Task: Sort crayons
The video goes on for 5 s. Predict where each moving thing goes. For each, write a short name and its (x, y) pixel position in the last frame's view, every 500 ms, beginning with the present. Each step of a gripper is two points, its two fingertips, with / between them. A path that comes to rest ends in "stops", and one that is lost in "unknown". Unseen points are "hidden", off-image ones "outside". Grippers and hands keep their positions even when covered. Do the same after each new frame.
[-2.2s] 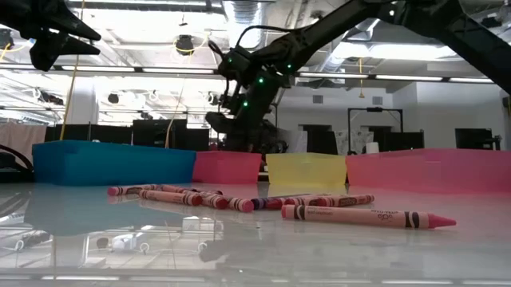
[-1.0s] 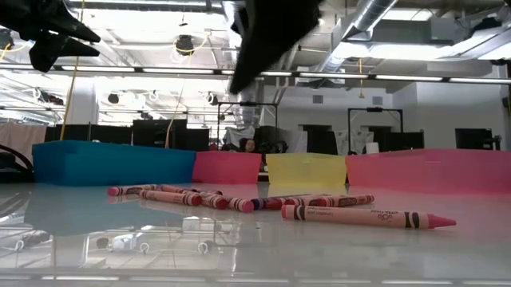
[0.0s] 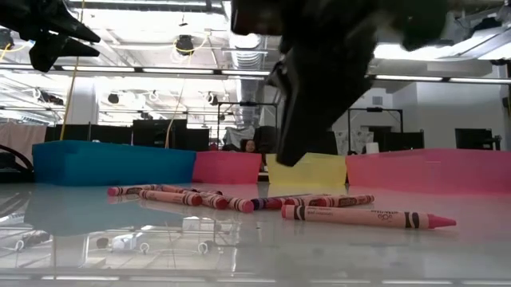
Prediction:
pink crayon: (368, 217) (368, 217) (368, 217) (368, 217) (368, 217) (368, 217) (368, 217) (368, 217) (368, 217) (364, 214) (414, 137)
robot's right gripper: (286, 152)/(282, 152) (318, 136)/(315, 137) (326, 142)/(323, 144) (347, 162)/(338, 164) (339, 173)/(329, 176) (344, 196)/(335, 195) (345, 197)/(337, 196) (349, 199)/(341, 197) (349, 208)/(341, 204) (352, 217)/(350, 215) (387, 136)/(386, 136)

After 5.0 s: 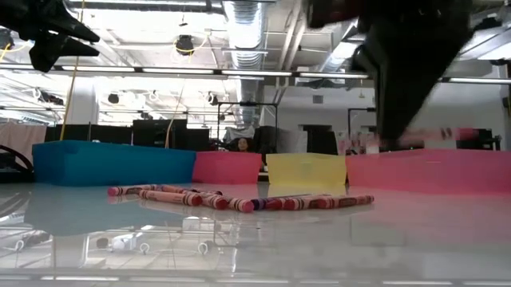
pink crayon: (414, 137) (407, 81) hidden hidden hidden hidden hidden hidden hidden hidden hidden
robot's right gripper: (387, 136)/(386, 136) (392, 78)/(392, 78) (433, 128)/(433, 127) (406, 154)/(413, 149) (335, 119)/(334, 120) (346, 170)/(335, 167) (371, 190)/(358, 185) (378, 194)/(365, 190) (346, 156)/(335, 157) (373, 184)/(361, 180) (379, 193)/(365, 188)

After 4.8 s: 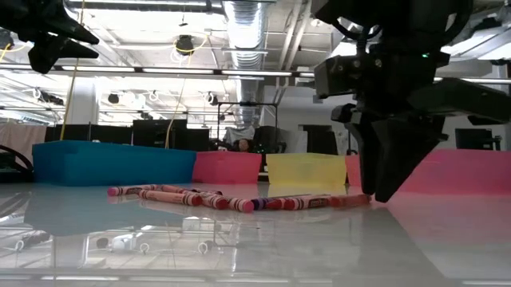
red crayon: (350, 201) (346, 202) (348, 203) (352, 202) (359, 197) (347, 168) (311, 110) (302, 115) (302, 140) hidden hidden
red crayon: (311, 203) (311, 203) (311, 203) (305, 201) (283, 197) stops
red crayon: (295, 202) (295, 202) (295, 202) (290, 201) (267, 197) stops
purple crayon: (281, 201) (281, 201) (281, 201) (275, 200) (251, 197) stops
robot's right gripper: (383, 193)/(370, 189) (364, 180)/(351, 177) (377, 193)/(362, 189) (377, 192)/(365, 190) (396, 194)/(395, 194) (381, 164)/(381, 164) (323, 101)/(323, 101) (314, 113)/(314, 113) (315, 143)/(315, 143) (317, 155)/(316, 153) (275, 87)/(273, 92)

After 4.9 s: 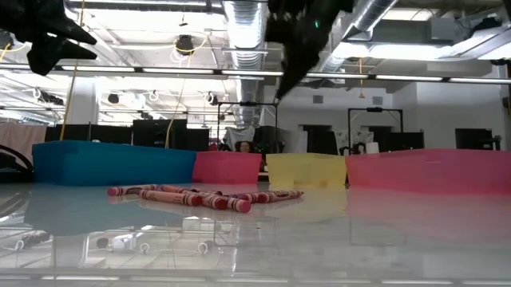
robot's left gripper: (98, 56)/(98, 44) (96, 55)/(96, 42) (98, 55)/(98, 44) (99, 55)/(99, 45) (101, 50)/(102, 40) (103, 40)/(104, 29) (103, 34)/(100, 22) (102, 36)/(99, 24) stops
robot's right gripper: (285, 99)/(283, 102) (255, 104)/(249, 107) (299, 106)/(294, 107) (320, 91)/(320, 90) (312, 119)/(311, 119) (288, 99)/(285, 104) (277, 96)/(270, 101) (300, 172)/(290, 173) (300, 182)/(289, 183) (302, 182)/(292, 183) (304, 182)/(294, 183)

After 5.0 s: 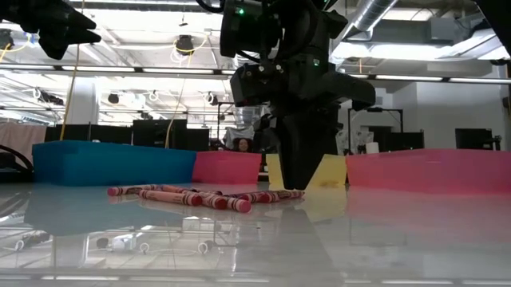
red crayon: (282, 196) (282, 196) (286, 195) (297, 157) (309, 120) hidden hidden hidden hidden hidden hidden
red crayon: (264, 196) (264, 196) (244, 194) stops
purple crayon: (249, 197) (249, 197) (228, 194) stops
robot's right gripper: (304, 182)/(294, 183) (319, 222)/(307, 220) (321, 215)/(321, 215) (315, 126)/(315, 126) (314, 99)/(314, 99) (312, 142)/(312, 142) (318, 161)/(318, 160) (300, 149)/(301, 147) (255, 104)/(253, 104) (233, 103)/(231, 102) (241, 155)/(236, 152)

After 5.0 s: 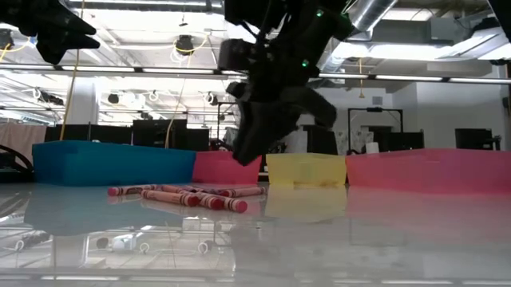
red crayon: (242, 192) (244, 192) (248, 192) (254, 192) (264, 194) (282, 179) (300, 164) (315, 152) hidden hidden hidden
robot's right gripper: (241, 155)/(236, 152) (256, 188)/(248, 183) (264, 192)/(256, 187) (271, 193)/(266, 191) (278, 192)/(278, 192) (261, 125)/(261, 125) (303, 130)/(303, 130) (318, 155)/(318, 155) (302, 148)/(304, 146) (249, 101)/(249, 102) (226, 67)/(224, 69)

